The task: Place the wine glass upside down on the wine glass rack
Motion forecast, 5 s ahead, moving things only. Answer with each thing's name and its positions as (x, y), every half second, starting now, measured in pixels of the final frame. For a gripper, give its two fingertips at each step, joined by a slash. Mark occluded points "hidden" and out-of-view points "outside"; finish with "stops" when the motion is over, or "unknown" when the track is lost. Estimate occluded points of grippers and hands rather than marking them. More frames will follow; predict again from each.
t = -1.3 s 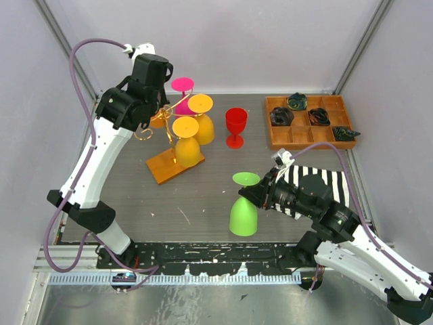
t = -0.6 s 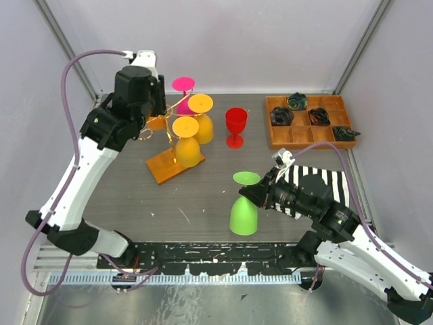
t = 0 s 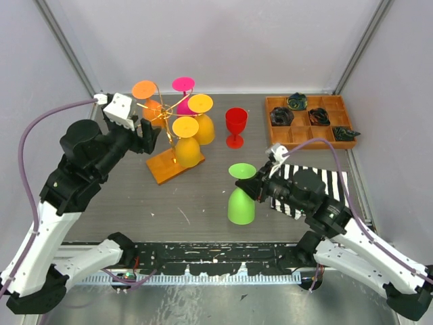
green wine glass: (242, 196) (218, 188) (195, 179) (175, 171) (172, 161) (170, 160) (169, 163) (168, 166) (179, 169) (190, 171) (207, 170)
pink wine glass: (185, 101) (185, 101) (185, 101) (185, 101) (185, 101) (185, 101) (186, 101) (186, 102) (186, 102) (189, 105) (196, 103)
robot's left gripper: (139, 117)/(161, 126) (142, 122)/(164, 132) (138, 129)/(159, 137) (133, 105)/(157, 110) (149, 99)/(166, 103) (155, 101)/(165, 103) (161, 103)/(165, 104) (163, 104)/(163, 104) (161, 104)/(163, 105) (162, 106)/(162, 106) (170, 103)/(170, 103)
robot's right gripper: (236, 182)/(238, 180) (205, 188)/(207, 185) (178, 171)/(180, 168) (168, 158)/(171, 155) (166, 152)/(169, 149) (165, 151)/(168, 148) (162, 154)/(165, 151) (163, 157)/(166, 154) (175, 159)/(178, 157) (187, 161)/(190, 159) (205, 160)/(208, 158)

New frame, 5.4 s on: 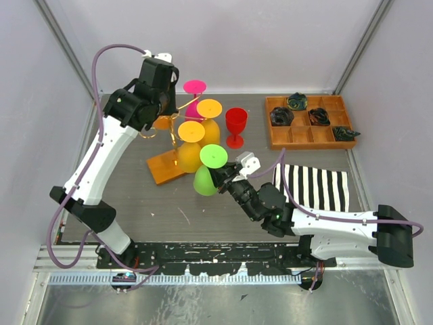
green wine glass: (209, 171) (211, 170) (214, 170) (217, 171) (219, 171) (221, 171) (215, 176) (199, 186) (184, 189) stops
gold wire rack with wooden base: (175, 140) (178, 141) (184, 140) (190, 139) stops
orange wine glass: (160, 106) (163, 107) (169, 106) (175, 105) stops
pink wine glass: (196, 104) (199, 104) (205, 104) (212, 102) (212, 102) stops
yellow wine glass: (190, 148) (193, 148) (199, 147) (206, 145) (205, 145) (203, 148) stops
yellow wine glass: (208, 125) (212, 125) (218, 124) (224, 122) (224, 123) (224, 126) stops
robot's left gripper: (170, 104)/(170, 104) (173, 105)/(173, 105) (179, 103)/(179, 103) (186, 102)/(186, 102) (187, 101)/(187, 101) (185, 104)/(187, 103) (179, 94)/(188, 94) (163, 111)/(177, 115) (149, 133)/(167, 143) (151, 141)/(168, 150) (150, 143)/(167, 152)
robot's right gripper: (207, 161)/(210, 159) (207, 160)/(211, 158) (212, 159)/(216, 157) (217, 160)/(220, 158) (218, 161)/(222, 159) (220, 160)/(223, 159) (219, 164)/(222, 162) (193, 178)/(196, 175) (176, 178)/(179, 175) (169, 179)/(172, 175) (172, 175)/(175, 172)

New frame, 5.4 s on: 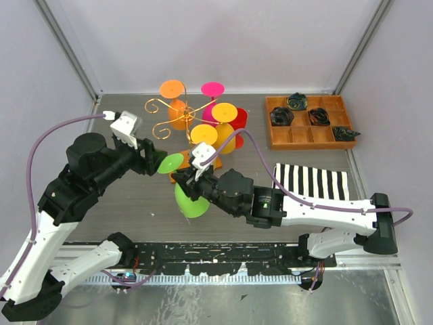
green wine glass: (185, 188) (187, 184) (182, 180) (179, 168) (178, 163) (178, 162) (178, 162) (177, 161) (174, 159) (172, 158) (168, 153)
robot's left gripper: (150, 143)/(167, 152) (149, 145)/(166, 154) (121, 138)/(143, 143) (120, 124)/(144, 126) (111, 103)/(134, 100) (134, 100)/(146, 96) (143, 100)/(149, 98) (146, 101)/(150, 100) (148, 103)/(149, 102) (147, 103)/(147, 103) (145, 104)/(145, 104)
robot's right gripper: (173, 172)/(176, 169) (177, 168)/(180, 165) (173, 165)/(177, 163) (173, 150)/(177, 149) (172, 147)/(175, 145) (173, 146)/(176, 144) (173, 146)/(176, 144) (173, 146)/(176, 144) (173, 146)/(176, 144) (168, 144)/(171, 142) (166, 139)/(169, 138)

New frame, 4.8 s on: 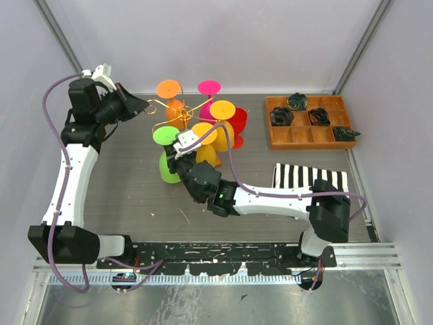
green wine glass: (170, 156) (170, 149) (170, 147) (169, 148) (170, 149) (170, 149) (166, 149) (163, 149) (161, 150) (156, 151) (160, 152)
robot's right gripper: (166, 142)/(169, 140) (168, 134)/(171, 133) (165, 134)/(169, 133) (162, 135)/(165, 133) (162, 136)/(165, 134) (162, 136)/(165, 134) (157, 136)/(160, 134) (154, 138)/(157, 136) (152, 141)/(156, 137) (150, 144)/(152, 142) (155, 144)/(158, 142)

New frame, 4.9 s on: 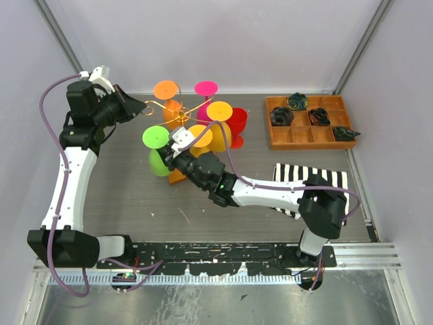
green wine glass: (159, 152) (166, 152) stops
robot's left gripper: (143, 105)/(143, 105) (143, 105)/(143, 105) (143, 105)/(143, 105) (143, 105)/(143, 105) (144, 104)/(147, 103) (140, 105)/(146, 103) (123, 111)/(135, 108) (116, 148)/(130, 143) (120, 169)/(135, 164) (121, 172)/(137, 167) (122, 172)/(137, 168)
robot's right gripper: (154, 144)/(156, 142) (162, 142)/(164, 140) (163, 142)/(170, 138) (159, 149)/(168, 141) (169, 164)/(176, 155) (184, 173)/(192, 164) (200, 165)/(210, 159) (188, 122)/(201, 118) (180, 107)/(192, 105) (178, 111)/(188, 109) (181, 110)/(185, 109)

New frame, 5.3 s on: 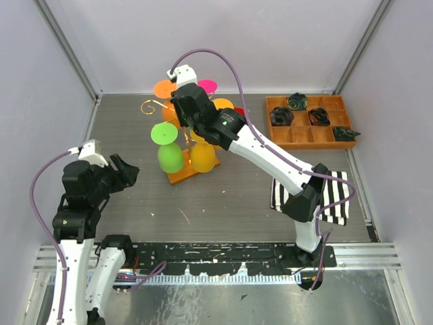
green wine glass: (168, 149) (176, 151) (183, 153) (189, 153) (195, 153) (202, 154) (201, 153) stops
orange wine glass: (170, 106) (168, 110) (165, 113) (162, 116) (162, 121) (161, 125) (158, 128) (152, 132) stops
pink wine glass: (206, 103) (201, 103) (197, 102) (194, 102) (190, 103) (186, 104) (181, 105) (173, 108) stops
yellow wine glass: (203, 148) (209, 145) (215, 142) (218, 138) (221, 135) (224, 132) (222, 131) (216, 130) stops
yellow wine glass: (221, 125) (220, 120) (220, 115) (219, 112) (216, 110) (213, 108) (209, 108) (202, 107) stops
robot's right gripper: (181, 110)/(185, 108) (177, 110)/(181, 108) (182, 112)/(185, 109) (184, 112)/(186, 109) (188, 116)/(189, 112) (188, 117)/(189, 113) (183, 118)/(183, 114) (177, 120)/(178, 116) (175, 117)/(176, 108) (174, 112)/(178, 99) (217, 100)/(230, 92)

